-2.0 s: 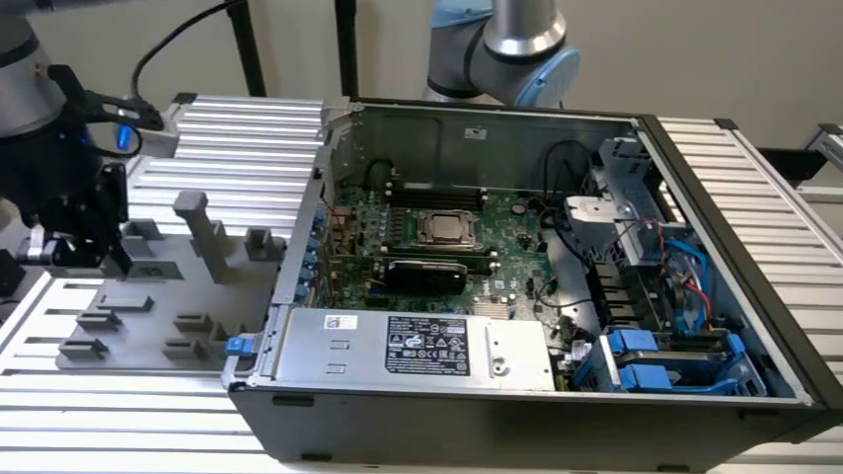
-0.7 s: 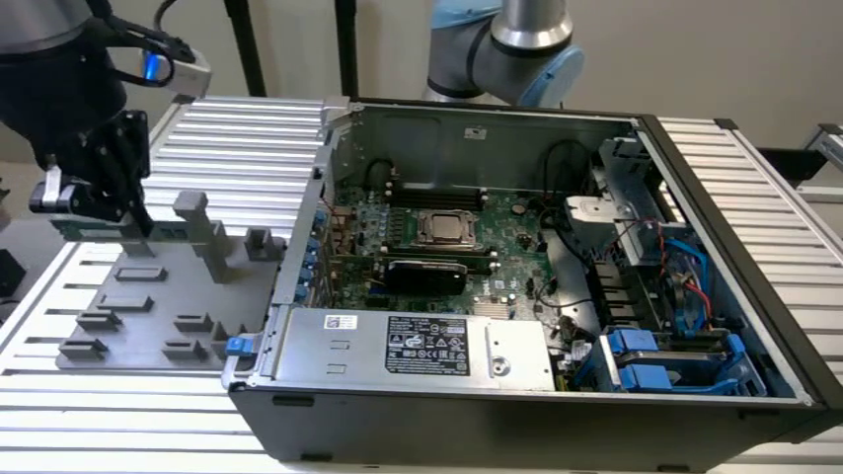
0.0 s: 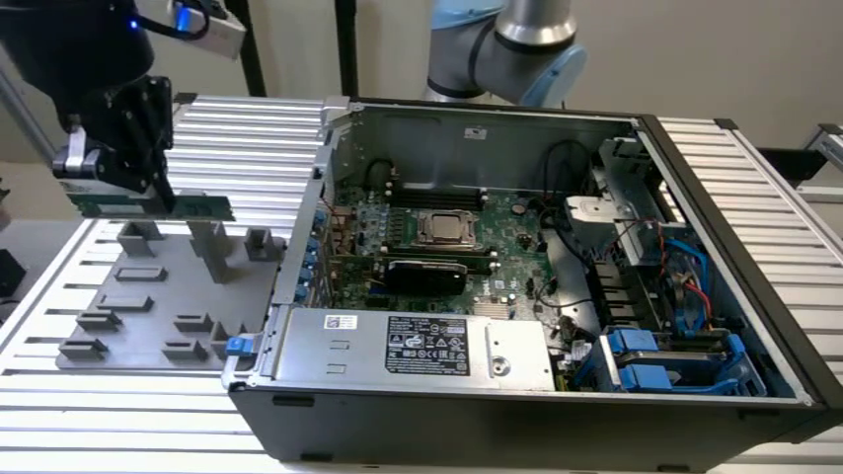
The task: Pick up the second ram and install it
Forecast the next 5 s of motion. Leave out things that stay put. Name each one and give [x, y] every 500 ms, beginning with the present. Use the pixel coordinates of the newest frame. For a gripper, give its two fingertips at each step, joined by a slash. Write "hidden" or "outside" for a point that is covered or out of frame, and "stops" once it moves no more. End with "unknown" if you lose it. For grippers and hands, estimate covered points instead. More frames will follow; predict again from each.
green RAM stick: [151, 207] [173, 194] [196, 186] [220, 186] [247, 185] [278, 183] [307, 182] [335, 180] [361, 178] [384, 177] [402, 176]
gripper: [165, 206]/[165, 206] [185, 190]/[185, 190] [211, 186]/[211, 186] [238, 186]/[238, 186] [266, 186]/[266, 186] [294, 185]/[294, 185] [322, 183]/[322, 183] [349, 181]/[349, 181] [373, 180]/[373, 180] [394, 179]/[394, 179] [413, 177]/[413, 177]

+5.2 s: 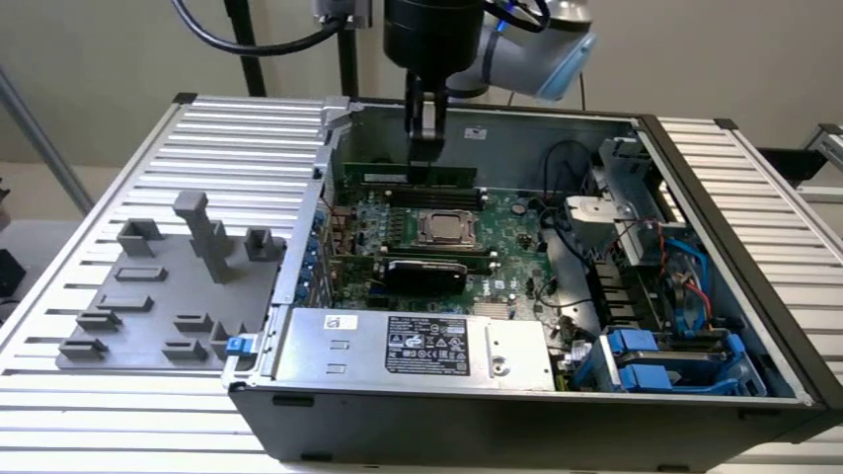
green RAM stick: [410, 175] [422, 174] [432, 173] [441, 172] [445, 175] [447, 180] [448, 186] stops
gripper: [419, 177]/[419, 177] [431, 175]/[431, 175] [440, 172]/[440, 172] [448, 171]/[448, 171] [453, 176]/[453, 176] [453, 181]/[453, 181] [454, 186]/[454, 186] stops

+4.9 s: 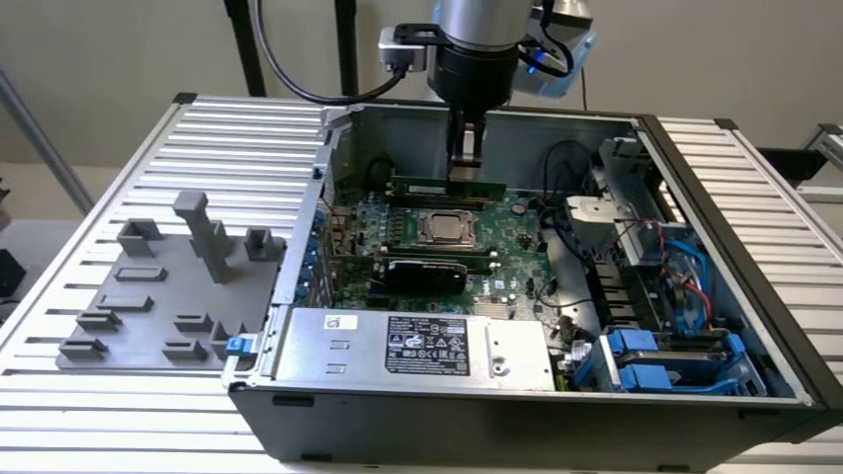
green RAM stick: [448, 188] [446, 194] [444, 199] [441, 203] [441, 208] [442, 214] [443, 221] [444, 227] [443, 231] [442, 235] [441, 239]
gripper: [454, 190]/[454, 190] [453, 194]/[453, 194] [449, 200]/[449, 200] [448, 206]/[448, 206] [447, 210]/[447, 210] [448, 216]/[448, 216] [449, 222]/[449, 222] [450, 230]/[450, 230] [449, 235]/[449, 235] stops

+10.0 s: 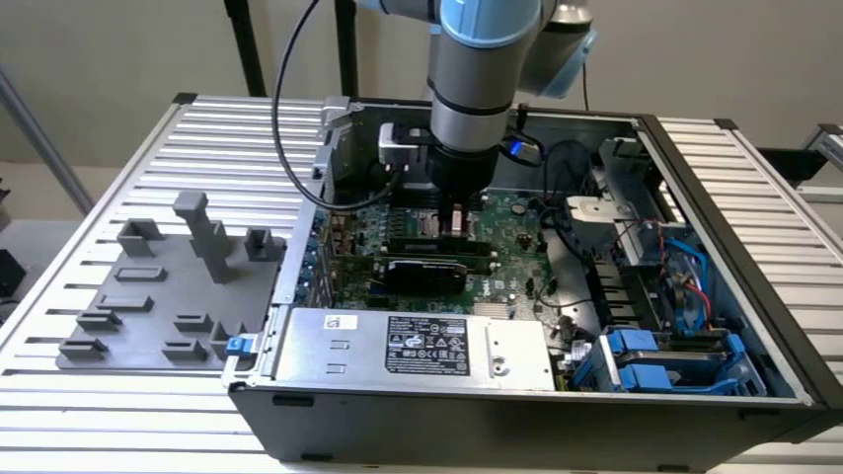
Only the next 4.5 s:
gripper: [445, 247]/[445, 247] [445, 238]/[445, 254] [445, 216]/[447, 266] [446, 209]/[449, 258] [446, 236]/[446, 236] stops

